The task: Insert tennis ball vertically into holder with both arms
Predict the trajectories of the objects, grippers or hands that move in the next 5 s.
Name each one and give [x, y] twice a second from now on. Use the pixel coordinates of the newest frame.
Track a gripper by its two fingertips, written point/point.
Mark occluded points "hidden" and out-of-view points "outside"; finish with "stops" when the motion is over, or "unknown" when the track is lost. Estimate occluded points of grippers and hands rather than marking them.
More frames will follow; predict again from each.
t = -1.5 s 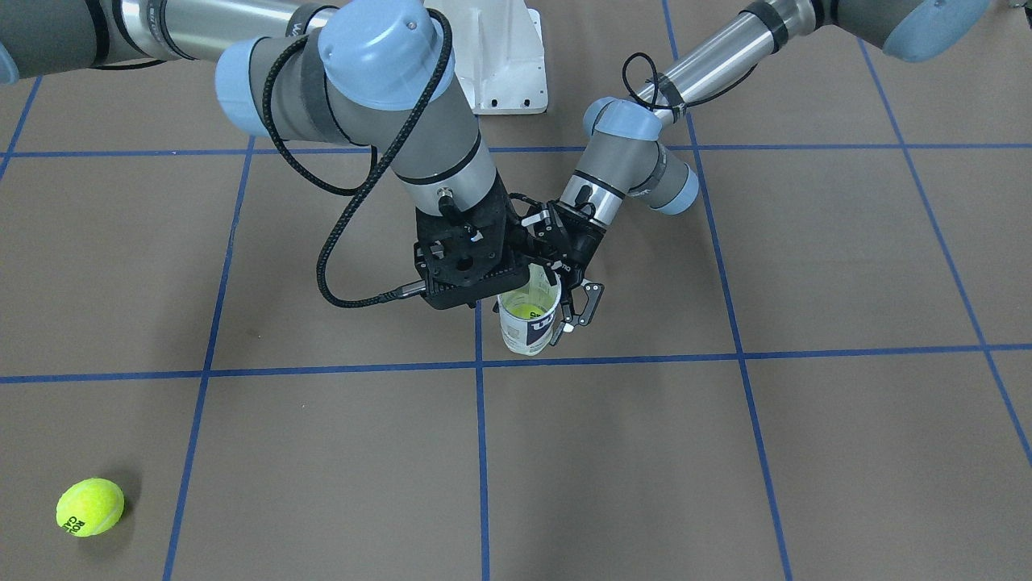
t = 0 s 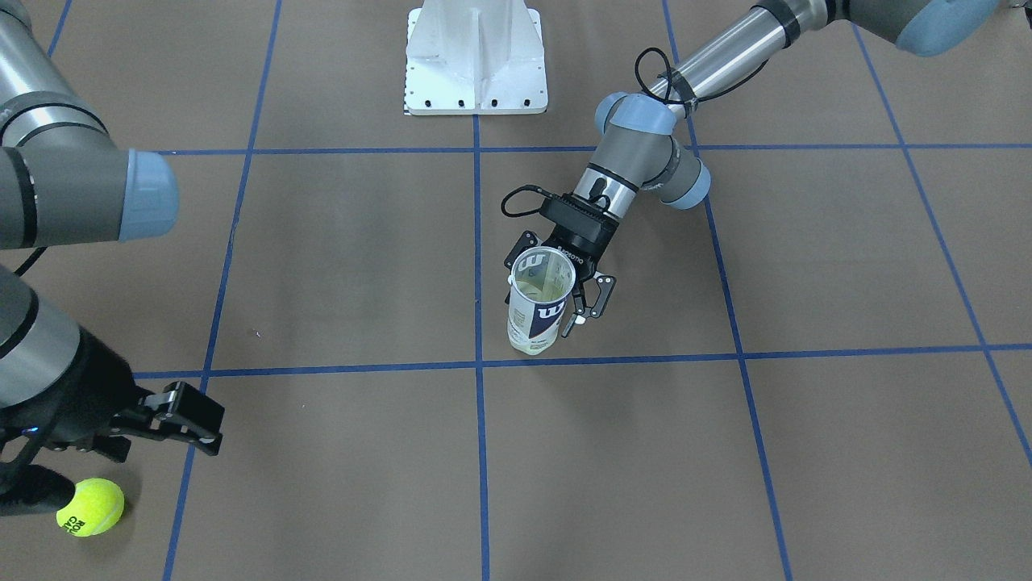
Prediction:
yellow tennis ball: [90, 507] [90, 507] [90, 507] [90, 507] [84, 523] [77, 540] [71, 558] [202, 501] [368, 425] [464, 367] [502, 325]
robot's right gripper: [218, 445]/[134, 451] [129, 507]/[41, 511] [95, 519]/[9, 529] [113, 507]/[31, 518] [126, 498]/[46, 509] [115, 503]/[57, 510] [104, 542]/[43, 551] [204, 530]/[145, 538] [426, 428]/[369, 433] [512, 335]/[456, 344] [550, 290]/[496, 301]

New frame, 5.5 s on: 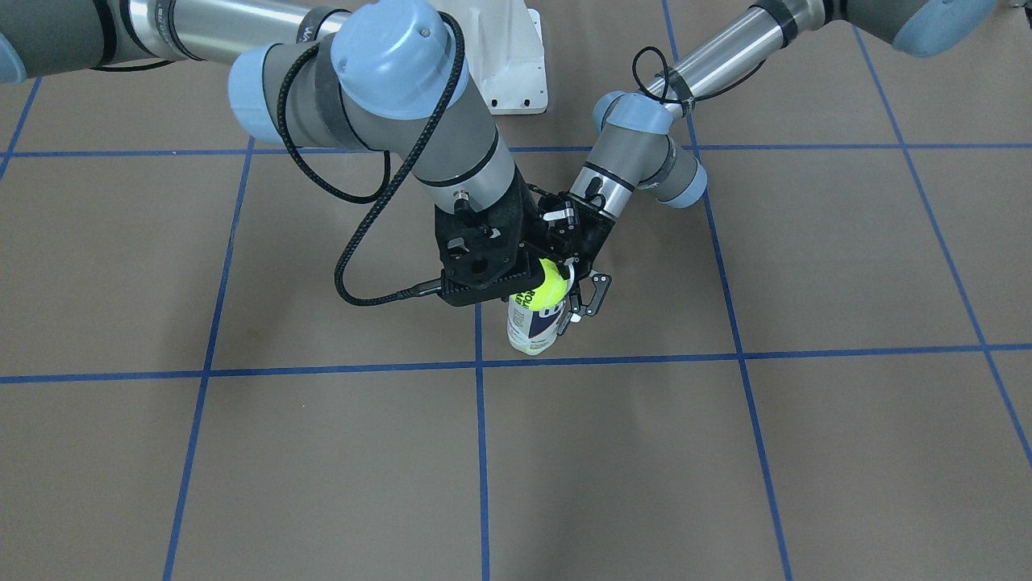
yellow tennis ball: [540, 282] [544, 276] [542, 281] [538, 294] [535, 303] stops
robot's left gripper: [558, 331]/[508, 301] [559, 332]/[509, 302] [560, 332]/[510, 302] [560, 332]/[510, 302] [558, 331]/[509, 301] [563, 328]/[513, 297] [607, 295]/[559, 263] [681, 305]/[625, 279] [820, 348]/[749, 329] [916, 364]/[839, 349] outside/[1003, 360]
robot's right gripper: [566, 272]/[515, 284] [571, 264]/[520, 276] [580, 256]/[511, 271] [586, 248]/[513, 264] [584, 247]/[511, 263] [582, 248]/[508, 265] [558, 262]/[484, 277] [414, 298]/[341, 308] [237, 358]/[164, 367] [32, 385]/outside outside

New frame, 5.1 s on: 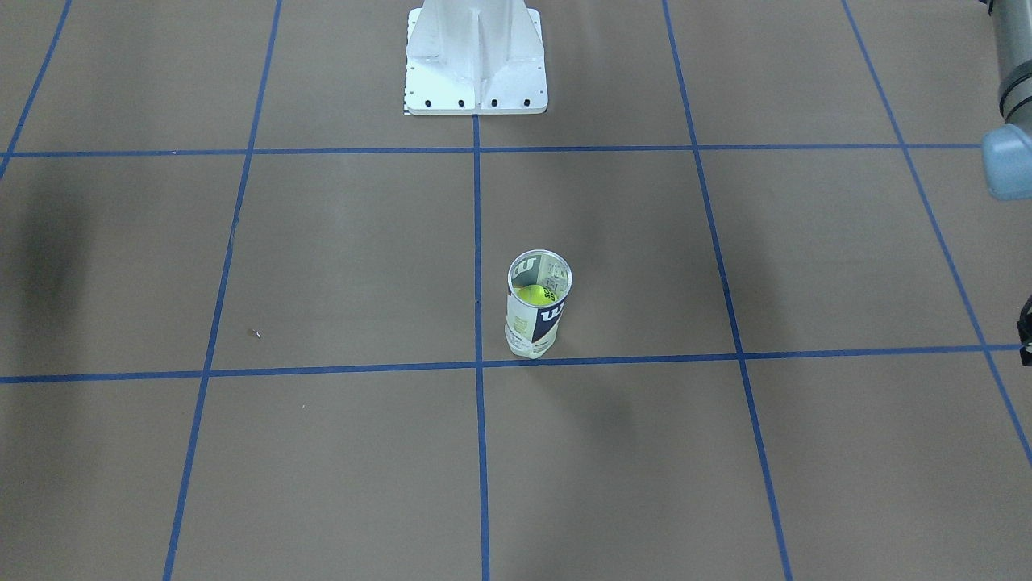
robot's left gripper: outside/[1020, 357] outside outside outside outside outside stops

